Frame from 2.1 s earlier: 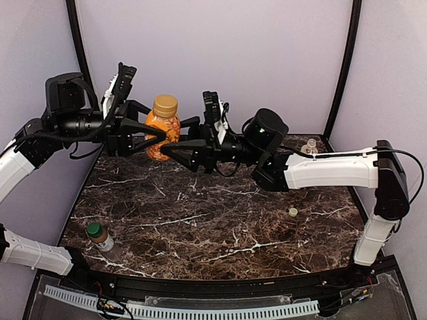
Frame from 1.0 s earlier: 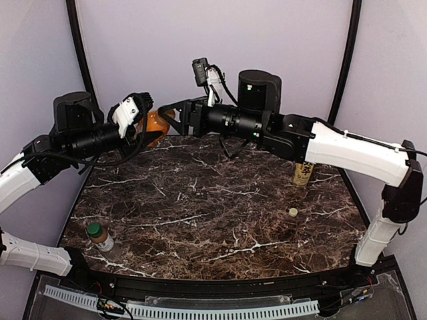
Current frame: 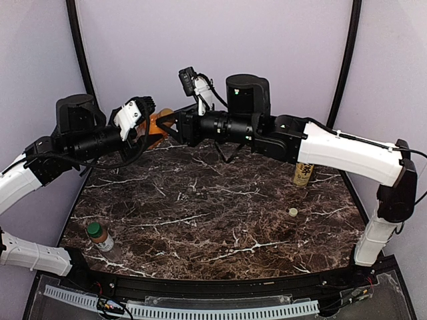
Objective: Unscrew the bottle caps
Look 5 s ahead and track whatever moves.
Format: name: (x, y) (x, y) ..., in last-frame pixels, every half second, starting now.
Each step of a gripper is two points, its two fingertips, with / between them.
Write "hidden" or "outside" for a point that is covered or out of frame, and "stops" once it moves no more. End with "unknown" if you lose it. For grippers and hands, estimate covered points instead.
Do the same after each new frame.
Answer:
orange juice bottle: (153, 130) (156, 133) (157, 134) (157, 126) (156, 124) (158, 132) (160, 152) (164, 183) (164, 159) (160, 135) (158, 136)
orange-gold bottle cap: (166, 115) (173, 118) (174, 119) (174, 118) (178, 123) (180, 131) (182, 150) (186, 179) (185, 156) (182, 135) (180, 134)
robot's left gripper: (153, 119)/(161, 136) (155, 125)/(165, 154) (158, 131)/(165, 151) (150, 116)/(158, 136) (150, 113)/(158, 132) (152, 116)/(158, 135) (159, 153)/(160, 175) (167, 180)/(164, 202) (164, 148)/(168, 171) (155, 122)/(162, 142) (153, 121)/(161, 140)
robot's right gripper: (159, 122)/(169, 117) (168, 125)/(175, 121) (169, 125)/(175, 120) (179, 119)/(195, 119) (176, 122)/(189, 123) (176, 125)/(182, 126) (174, 162)/(178, 151) (166, 171)/(166, 171) (192, 125)/(209, 108) (177, 133)/(190, 134) (177, 134)/(183, 134)

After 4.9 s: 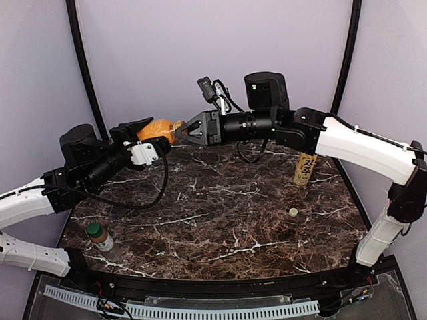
orange juice bottle: (157, 132) (161, 163) (158, 184) (162, 174) (160, 143) (156, 131) (157, 136) (160, 152) (157, 157) (152, 153) (150, 151)
orange-gold bottle cap: (180, 130) (179, 160) (178, 179) (182, 168) (181, 139) (178, 128) (179, 132) (201, 149) (235, 159) (259, 200) (264, 214)
robot's left gripper: (153, 120)/(161, 139) (162, 156)/(163, 179) (162, 187)/(158, 210) (165, 172)/(165, 195) (153, 127)/(162, 147) (150, 120)/(159, 139) (152, 124)/(161, 144) (165, 172)/(164, 196) (159, 162)/(162, 184) (149, 149)/(156, 168) (149, 148)/(156, 168)
robot's right gripper: (177, 133)/(184, 134) (178, 172)/(180, 155) (182, 196)/(177, 179) (178, 203)/(176, 155) (179, 129)/(199, 118) (174, 125)/(187, 124) (175, 131)/(182, 129) (188, 180)/(188, 163) (232, 146)/(238, 137) (259, 216)/(266, 211) (256, 219)/(274, 207)

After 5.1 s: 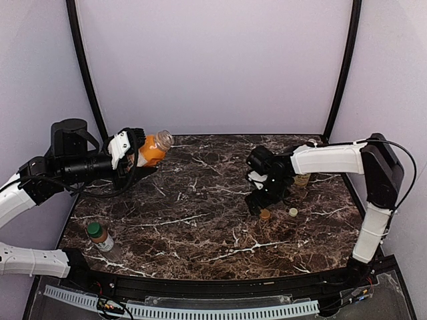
orange juice bottle: (150, 151) (151, 152) (152, 153) (167, 150) (206, 140) (261, 160) (269, 176) stops
robot's left gripper: (149, 149)/(156, 168) (156, 155)/(160, 175) (157, 154)/(161, 175) (157, 154)/(161, 175) (150, 142)/(159, 178) (139, 140)/(151, 174) (136, 141)/(149, 174) (138, 143)/(151, 176) (127, 164)/(122, 203) (108, 179)/(100, 214) (106, 201)/(101, 233)
robot's right gripper: (253, 212)/(274, 199) (198, 147)/(206, 117) (161, 146)/(166, 125) (158, 144)/(160, 134) (176, 129)/(183, 121) (259, 151)/(268, 148) (265, 166)/(273, 163) (260, 168)/(276, 164) (252, 139)/(275, 131) (211, 146)/(230, 126) (197, 166)/(214, 142)

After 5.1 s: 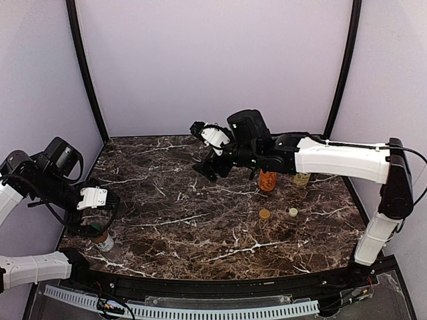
robot's left gripper: (107, 202)/(102, 234) (105, 210)/(102, 238) (107, 215)/(104, 235) (106, 212)/(104, 238) (101, 211)/(101, 233) (100, 185)/(102, 214) (55, 143)/(79, 150) (50, 148)/(74, 151) (53, 147)/(76, 150) (54, 147)/(77, 150) (57, 146)/(79, 151)
robot's right gripper: (195, 168)/(211, 143) (197, 174)/(213, 149) (199, 173)/(214, 147) (199, 175)/(213, 149) (195, 174)/(209, 148) (147, 206)/(154, 176) (101, 241)/(108, 212) (86, 237)/(96, 211) (83, 243)/(91, 221) (84, 236)/(90, 223) (87, 232)/(91, 222)

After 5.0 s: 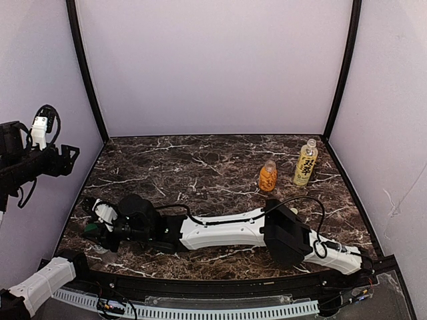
Starbucks coffee bottle: (99, 240) (161, 175) (191, 139) (188, 142) (185, 140) (183, 140) (170, 131) (169, 134) (168, 133) (168, 134) (165, 147)
green bottle cap: (91, 230) (161, 154) (205, 118) (207, 120) (202, 120) (200, 120) (192, 125) (193, 137) (193, 139) (192, 138) (188, 145)
robot's left gripper: (56, 146)/(79, 151) (83, 154)/(99, 167) (144, 152)/(150, 176) (172, 142)/(181, 164) (173, 145)/(181, 162) (172, 147)/(178, 159) (154, 126)/(159, 141) (157, 120)/(159, 134) (157, 119)/(159, 133) (157, 120)/(159, 134) (157, 143)/(159, 160)
robot's right gripper: (86, 233)/(90, 222) (161, 135)/(170, 130) (200, 112)/(208, 111) (198, 111)/(205, 112) (193, 111)/(200, 112) (191, 111)/(198, 112) (213, 97)/(229, 101) (195, 134)/(209, 138) (192, 136)/(200, 139) (192, 137)/(198, 139) (187, 149)/(192, 142)

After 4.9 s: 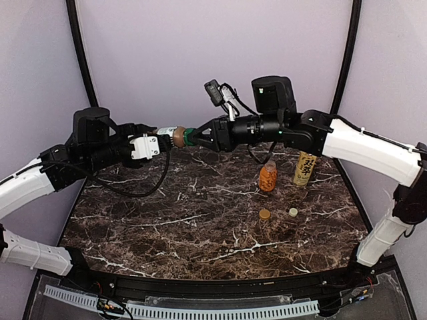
Starbucks coffee bottle: (166, 137) (165, 166) (165, 183) (170, 153) (164, 141) (162, 137) (161, 139) (160, 159) (160, 185) stops
green bottle cap: (190, 137) (186, 155) hidden (188, 143) (185, 133) (182, 129) (181, 131) (181, 152) (181, 181) stops
robot's left gripper: (157, 130)/(159, 146) (157, 172)/(156, 189) (160, 178)/(159, 195) (159, 155)/(161, 172) (155, 141)/(159, 156) (153, 138)/(158, 154) (151, 137)/(156, 153) (154, 161)/(155, 178) (157, 180)/(155, 196) (155, 183)/(153, 200) (155, 183)/(152, 199)
robot's right gripper: (188, 139)/(195, 136) (187, 177)/(187, 163) (184, 193)/(181, 163) (191, 161)/(205, 124) (179, 128)/(195, 127) (182, 127)/(189, 128) (179, 127)/(186, 127) (181, 162)/(183, 149) (187, 190)/(184, 173) stops

